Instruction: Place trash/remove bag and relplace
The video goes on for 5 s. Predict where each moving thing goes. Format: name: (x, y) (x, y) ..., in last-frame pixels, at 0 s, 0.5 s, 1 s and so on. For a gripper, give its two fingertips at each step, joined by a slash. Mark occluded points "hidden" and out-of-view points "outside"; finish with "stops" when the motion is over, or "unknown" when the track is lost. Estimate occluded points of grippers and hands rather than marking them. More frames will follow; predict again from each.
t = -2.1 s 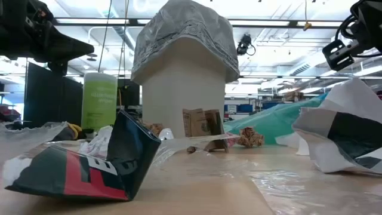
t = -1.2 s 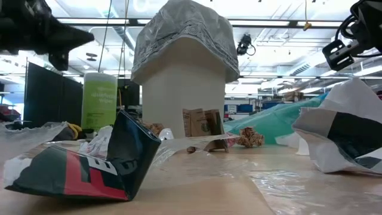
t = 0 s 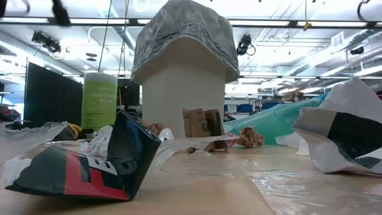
robot's left gripper: outside outside (92, 54)/(92, 50) (121, 91)/(123, 89) (112, 110)/(116, 107) (101, 123)/(107, 119) (109, 130)/(114, 127) (111, 145)/(112, 145) (136, 41)/(136, 41) outside (175, 9)/(177, 6)
robot's right gripper: outside outside outside outside outside outside outside outside/(304, 2) outside/(302, 2) outside/(301, 3) outside/(297, 2)

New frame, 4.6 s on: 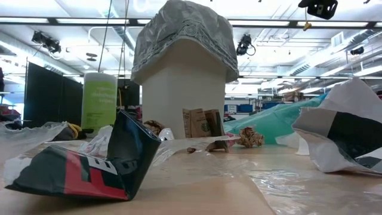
clear plastic scrap: (69, 146) (69, 146) (69, 146) (69, 146) (69, 146) (69, 146) (69, 146) (71, 141) (78, 100) (78, 39) hidden
robot's left gripper: outside (178, 13)/(181, 8) outside (96, 47)/(92, 37) (63, 102)/(58, 98) (70, 122)/(69, 120) (72, 138)/(71, 135) (66, 159)/(66, 158) (77, 102)/(77, 102) outside outside
robot's right gripper: outside/(301, 3) outside/(296, 1) outside outside/(295, 0) outside/(295, 1) outside/(292, 6) outside/(292, 7) outside/(290, 5) outside outside outside

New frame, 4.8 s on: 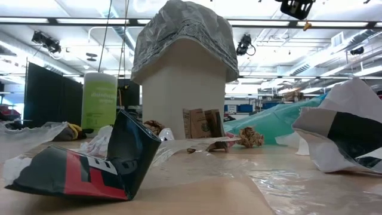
robot's left gripper: outside (166, 2)/(167, 1) outside (126, 21)/(122, 10) (107, 93)/(103, 85) (107, 130)/(104, 128) (113, 167)/(110, 169) (114, 169)/(114, 169) (173, 2)/(173, 1) outside outside
robot's right gripper: outside outside outside outside outside outside outside outside/(274, 1) outside/(268, 5) stops

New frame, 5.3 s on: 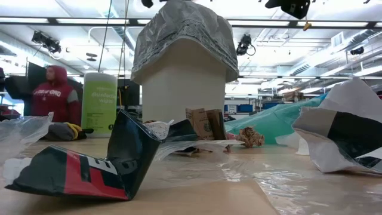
crumpled brown paper: (150, 133) (150, 133) (150, 133) (150, 133) (150, 133) (150, 133) (150, 133) (157, 104) (166, 67) (171, 45) hidden
robot's left gripper: outside (196, 5)/(197, 4) (196, 4)/outside outside (131, 62)/(134, 53) (137, 110)/(142, 106) (146, 111)/(152, 108) (158, 145)/(163, 142) (166, 134)/(166, 134) outside outside
robot's right gripper: outside/(266, 4) outside outside outside outside outside outside outside outside outside outside

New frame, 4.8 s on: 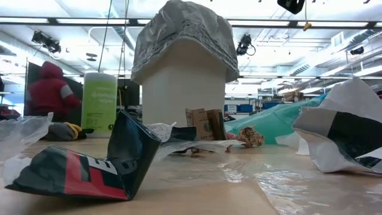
brown paper ball: (250, 137) (250, 137) (250, 137) (250, 137) (250, 137) (250, 137) (250, 137) (250, 137) (248, 137) (238, 137) (238, 137)
robot's left gripper: outside outside (189, 4)/(191, 2) (184, 6)/(186, 1) (175, 15)/(177, 12) (178, 13)/(179, 8) outside outside outside outside outside
robot's right gripper: outside outside outside outside outside outside (256, 36)/(251, 47) (249, 106)/(242, 104) (263, 136)/(256, 133) (250, 129)/(246, 127) (229, 132)/(226, 129)

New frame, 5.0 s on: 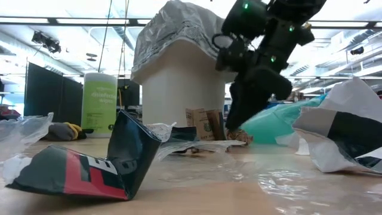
brown paper ball: (238, 137) (247, 103) hidden hidden hidden hidden hidden hidden hidden hidden hidden
white paper towel: (307, 142) (307, 142) (307, 142) (307, 142) (307, 142) (307, 142) (308, 142) (310, 131) (313, 82) (312, 76) (295, 143)
robot's left gripper: outside outside (119, 2)/outside (121, 2)/outside (119, 1)/outside outside outside outside outside (119, 4)/outside (127, 8)/outside
robot's right gripper: (229, 132)/(226, 129) (243, 127)/(243, 127) outside (190, 9)/(190, 10) outside/(219, 1) (302, 35)/(296, 45) (341, 102)/(336, 107) (361, 148)/(359, 147) (301, 32)/(301, 32) (331, 24)/(329, 28) (366, 14)/(338, 42)

